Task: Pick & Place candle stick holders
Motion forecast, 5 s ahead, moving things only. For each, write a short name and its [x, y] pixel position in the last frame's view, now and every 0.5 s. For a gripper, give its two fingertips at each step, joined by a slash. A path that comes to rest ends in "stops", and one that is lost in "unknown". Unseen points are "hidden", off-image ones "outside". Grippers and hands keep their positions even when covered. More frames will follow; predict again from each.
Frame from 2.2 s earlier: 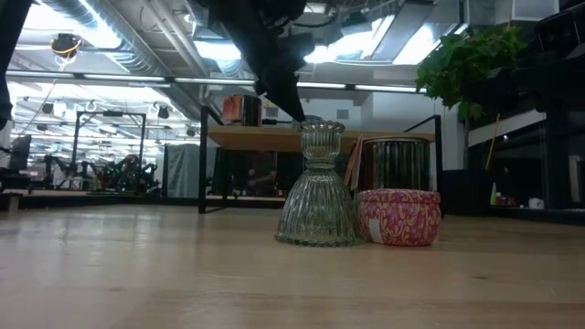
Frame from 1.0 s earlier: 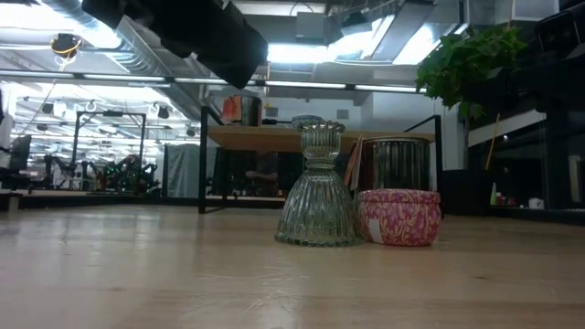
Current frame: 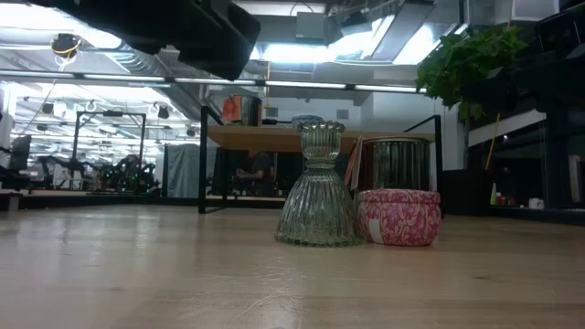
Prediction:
ribbed silver candle jar with orange tag: [394, 185] [394, 185] [394, 185] [390, 185] [372, 185] [332, 184] [297, 184] [285, 184] [273, 184] stops
robot's left gripper: [240, 52]/[212, 39] [254, 61]/[232, 50] [252, 73]/[232, 61] [210, 92]/[191, 87] [204, 116]/[192, 115] [205, 118]/[195, 117] [206, 117]/[196, 117] [236, 86]/[225, 86] [267, 109]/[259, 114] [277, 125]/[274, 128] [274, 154]/[270, 158]
robot's right gripper: [515, 69]/[462, 84] [526, 80]/[466, 107] [534, 106]/[465, 138] [515, 135]/[447, 165] [481, 126]/[415, 160] [429, 156]/[379, 176] [366, 172]/[326, 178] [361, 149]/[314, 158] [433, 49]/[365, 80] [489, 46]/[412, 72] [515, 52]/[439, 71]

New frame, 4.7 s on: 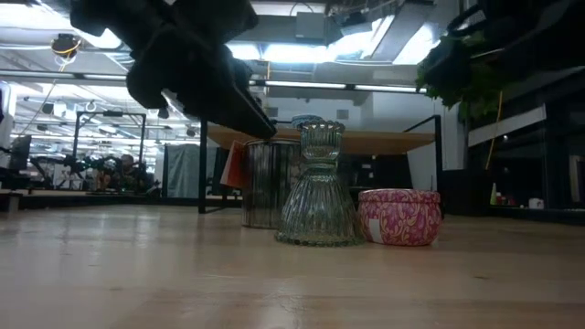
ribbed silver candle jar with orange tag: [273, 184] [280, 185] [277, 184] [267, 184] [253, 184] [240, 181] [230, 173] [219, 165] [221, 123] [234, 81] [237, 73]
robot's left gripper: [273, 134]/[268, 136] [278, 163]/[275, 168] [275, 166]/[274, 169] [275, 167]/[274, 168] [253, 157]/[253, 158] [238, 154]/[238, 154] [220, 137]/[220, 137] [225, 126]/[225, 126] [224, 94]/[224, 94] [235, 39]/[235, 39] [240, 34]/[240, 34]
robot's right gripper: [499, 48]/[425, 71] [521, 46]/[445, 64] [521, 64]/[454, 76] [491, 97]/[446, 106] [482, 136]/[447, 138] [483, 140]/[447, 139] stops

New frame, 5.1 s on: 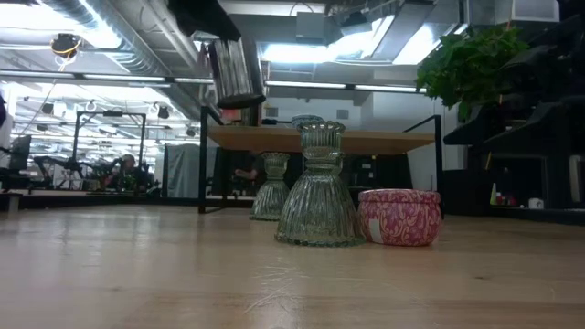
ribbed silver candle jar with orange tag: [237, 73] [232, 87] [234, 93] [235, 98] [237, 104] stops
robot's left gripper: [239, 39]/[239, 39] [238, 59]/[238, 59] [239, 70]/[239, 70] [247, 81]/[247, 81] [244, 56]/[247, 55] [212, 19]/[207, 9] [180, 13]/outside [170, 3]/outside [179, 12]/outside [175, 32]/[156, 20] [180, 38]/[164, 25]
robot's right gripper: [484, 142]/[447, 137] [484, 142]/[447, 137] [484, 143]/[447, 136] [484, 143]/[447, 136] [484, 143]/[447, 136] [484, 143]/[447, 136] [501, 48]/[450, 93] [505, 31]/[451, 83] [469, 10]/[427, 61] [425, 29]/[385, 72] [399, 96]/[371, 122]

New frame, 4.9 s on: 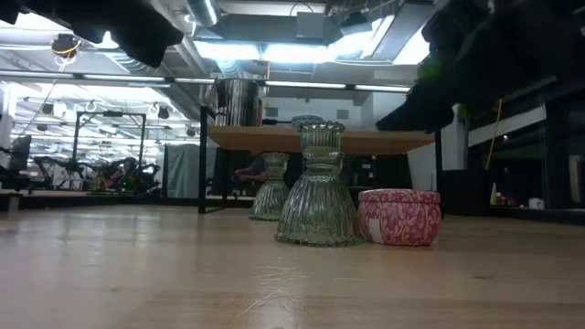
pink patterned candle tin: [399, 218] [399, 218] [399, 218] [399, 218] [399, 218] [401, 218] [405, 188] [410, 149] [374, 102] [331, 82] [321, 104]
robot's left gripper: [180, 38]/[164, 26] [189, 46]/[178, 34] [184, 57]/[173, 47] [184, 59]/[173, 48] [184, 60]/[173, 49] [183, 62]/[172, 51] [182, 64]/[171, 53] [182, 64]/[171, 53] [180, 68]/[169, 58] stops
robot's right gripper: [407, 90]/[379, 119] [398, 137]/[367, 157] [407, 166]/[370, 177] [415, 185]/[377, 188] [421, 185]/[380, 188] [405, 213]/[364, 205] [410, 219]/[371, 210] [414, 189]/[385, 192] [355, 63]/[352, 83] [319, 79]/[333, 90] [303, 101]/[318, 109]

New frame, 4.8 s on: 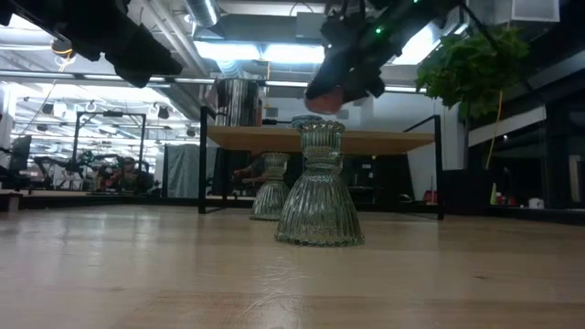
pink patterned candle tin: [324, 99] [315, 113] [314, 115] [315, 117] [315, 118] [315, 119] [315, 119] [313, 119] [307, 119] [303, 119] [303, 119]
robot's right gripper: [311, 92]/[326, 102] [298, 111]/[315, 118] [298, 108]/[317, 113] [300, 110]/[320, 115] [299, 109]/[320, 116] [300, 104]/[322, 110] [332, 92]/[345, 97] [344, 112]/[346, 113] [327, 117]/[328, 117] [345, 102]/[347, 103] [367, 88]/[367, 90]

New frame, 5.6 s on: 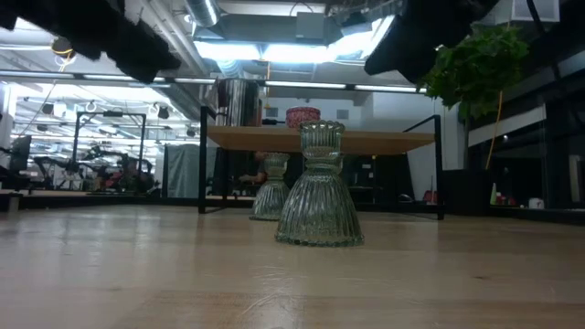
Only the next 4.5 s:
robot's left gripper: [177, 64]/[163, 54] [179, 70]/[165, 59] [170, 86]/[160, 77] stops
robot's right gripper: [369, 58]/[368, 62] [363, 57]/[361, 59] [337, 123]/[336, 124] [327, 115]/[327, 116] [324, 111]/[324, 113] [326, 120]/[325, 121] [317, 135]/[316, 130] [332, 150]/[330, 146] [340, 157]/[338, 155] [345, 151]/[343, 151]

